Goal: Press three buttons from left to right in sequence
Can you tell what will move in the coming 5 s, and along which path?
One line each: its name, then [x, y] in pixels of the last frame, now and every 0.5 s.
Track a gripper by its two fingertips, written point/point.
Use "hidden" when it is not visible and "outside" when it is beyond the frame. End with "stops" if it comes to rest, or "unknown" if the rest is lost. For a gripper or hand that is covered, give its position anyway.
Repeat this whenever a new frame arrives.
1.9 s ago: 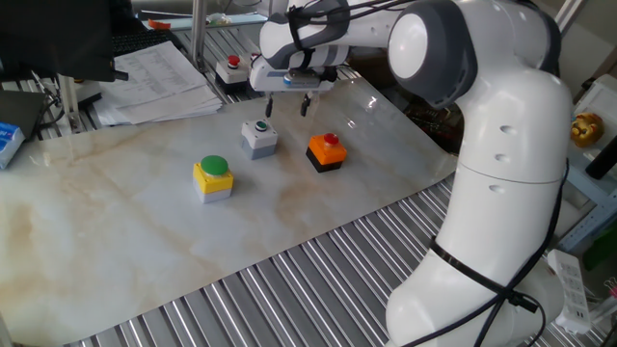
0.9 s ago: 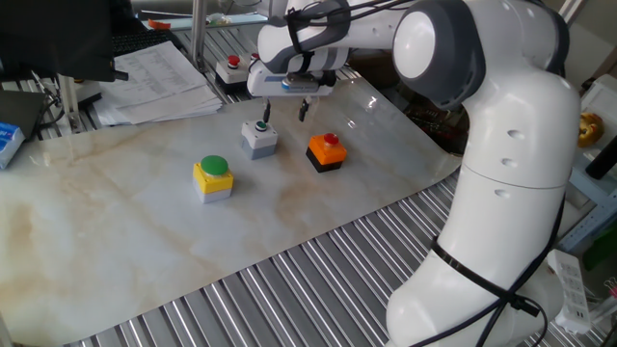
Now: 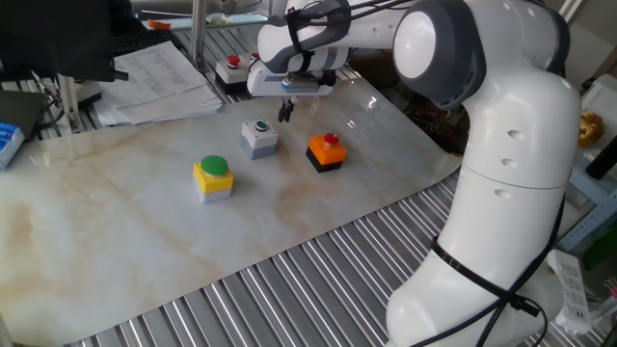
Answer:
gripper: [298, 119]/[267, 120] [283, 120]/[283, 120] [277, 129]/[277, 129] [274, 133]/[274, 133] [272, 135]/[272, 135] [268, 139]/[268, 139] stops

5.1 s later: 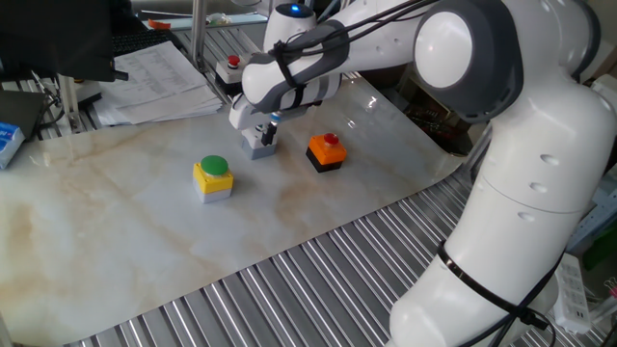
gripper: [266, 143]/[266, 143] [265, 143]/[265, 143] [266, 143]/[266, 143] [265, 143]/[265, 143] [260, 142]/[260, 142] [256, 144]/[256, 144] [245, 150]/[245, 150] [235, 151]/[235, 151] [229, 157]/[229, 157] [221, 159]/[221, 159] [215, 156]/[215, 156]

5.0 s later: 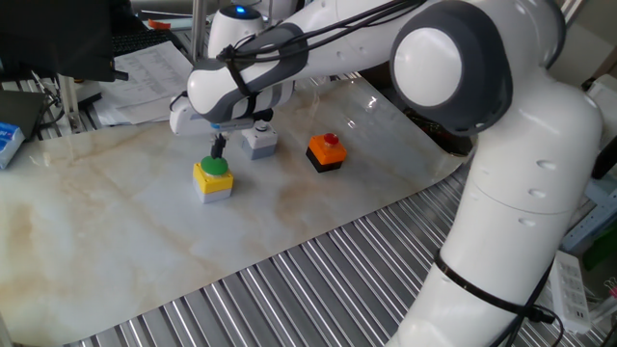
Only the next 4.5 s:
gripper: [215, 156]/[215, 156] [214, 156]/[214, 156] [212, 156]/[212, 156] [212, 157]/[212, 157] [213, 158]/[213, 158] [213, 160]/[213, 160] [210, 159]/[210, 159] [214, 157]/[214, 157] [222, 143]/[222, 143] [236, 134]/[236, 134]

